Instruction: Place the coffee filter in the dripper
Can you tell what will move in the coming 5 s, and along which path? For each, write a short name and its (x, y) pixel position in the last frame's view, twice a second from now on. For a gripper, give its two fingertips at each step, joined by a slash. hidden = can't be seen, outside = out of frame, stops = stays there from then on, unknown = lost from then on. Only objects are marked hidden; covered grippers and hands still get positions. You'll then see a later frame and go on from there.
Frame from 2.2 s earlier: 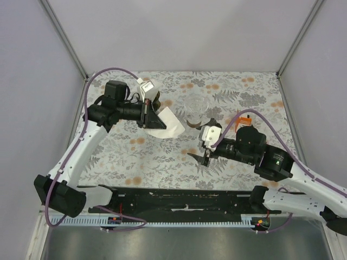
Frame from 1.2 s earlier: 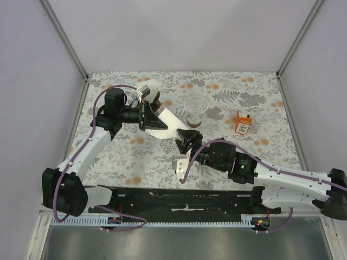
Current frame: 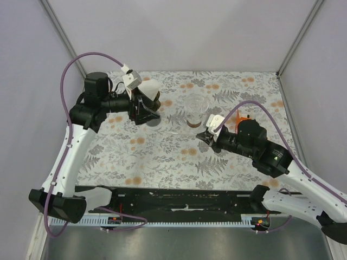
white paper coffee filter: (182, 134) (177, 133) (171, 133) (169, 131) (168, 128) (169, 127) stops
robot's left gripper: (155, 104)/(159, 116) (165, 120)/(164, 136) (170, 135)/(169, 138) (166, 134)/(166, 134) (163, 130)/(163, 130) (165, 129)/(165, 129) stops
robot's right gripper: (196, 136)/(196, 136) (193, 135)/(193, 135) (185, 136)/(185, 136) (182, 152)/(185, 134) (179, 146)/(181, 127) (170, 142)/(174, 123) (169, 143)/(172, 124) (168, 141)/(171, 120) (170, 143)/(173, 123) (178, 134)/(180, 124) (186, 132)/(186, 126)

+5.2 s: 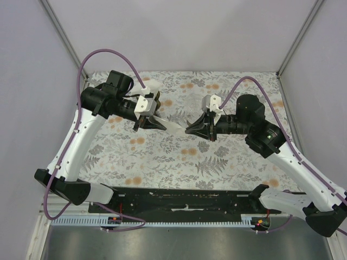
robot's right gripper: (185, 131)/(186, 130) (184, 128)/(184, 128) (181, 126)/(181, 126) (181, 140)/(181, 135) (185, 140)/(184, 133) (185, 133)/(185, 127) (185, 128)/(185, 128) (183, 127)/(183, 127) (180, 133)/(180, 130) (175, 138)/(175, 135) (173, 134)/(173, 129)

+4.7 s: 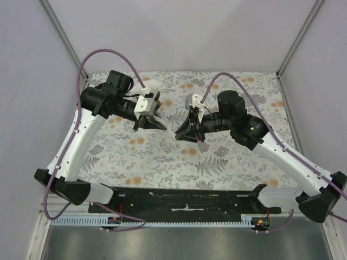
white paper coffee filter: (165, 127) (163, 125) (163, 125) (164, 125) (165, 125) (171, 116) (182, 103) (185, 103) (186, 101) (185, 98) (184, 96)
robot's left gripper: (166, 129)/(166, 129) (166, 129)/(166, 129) (166, 129)/(166, 129) (165, 129)/(165, 129) (165, 128)/(165, 128) (164, 114)/(165, 127) (157, 87)/(166, 98) (174, 91)/(185, 102) (177, 93)/(188, 105) (175, 93)/(186, 107) (174, 91)/(180, 97)
robot's right gripper: (174, 138)/(174, 134) (172, 136)/(173, 130) (170, 137)/(172, 130) (171, 131)/(171, 131) (169, 136)/(170, 131) (174, 126)/(174, 126) (186, 108)/(186, 108) (184, 104)/(184, 104) (182, 102)/(182, 102) stops

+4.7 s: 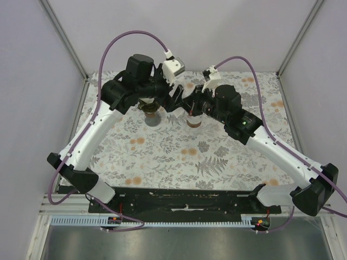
white paper coffee filter: (184, 97) (183, 95) (182, 92) (179, 92) (178, 93) (178, 93) (178, 92) (178, 91) (186, 94) (194, 97) (195, 99)
robot's left gripper: (174, 90)/(184, 104) (171, 88)/(177, 94) (177, 94)/(177, 94) (169, 88)/(169, 88) (174, 92)/(174, 92) (169, 88)/(169, 88) (171, 88)/(171, 88) (169, 84)/(169, 84) (172, 83)/(172, 83) (174, 85)/(185, 95) (182, 91)/(193, 101)
robot's right gripper: (179, 102)/(179, 102) (179, 102)/(179, 102) (178, 101)/(178, 101) (181, 96)/(181, 96) (178, 90)/(184, 89) (183, 89)/(183, 89) (178, 89)/(178, 89) (185, 86)/(188, 86) (182, 89)/(182, 89) (198, 92)/(198, 92) (202, 98)/(202, 98)

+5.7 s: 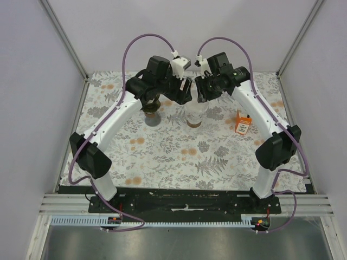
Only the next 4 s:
robot's left gripper: (179, 91)/(191, 99) (170, 89)/(182, 95) (171, 97)/(182, 101) (178, 102)/(187, 105) (179, 99)/(188, 102) (178, 100)/(188, 103) (173, 87)/(186, 93) (89, 84)/(108, 82) (94, 118)/(111, 114)
robot's right gripper: (199, 101)/(205, 99) (200, 89)/(200, 89) (194, 109)/(194, 109) (193, 110)/(193, 110) (196, 106)/(197, 106) (195, 100)/(199, 98) (213, 85)/(231, 79) (257, 95)/(276, 101) (259, 100)/(276, 109)

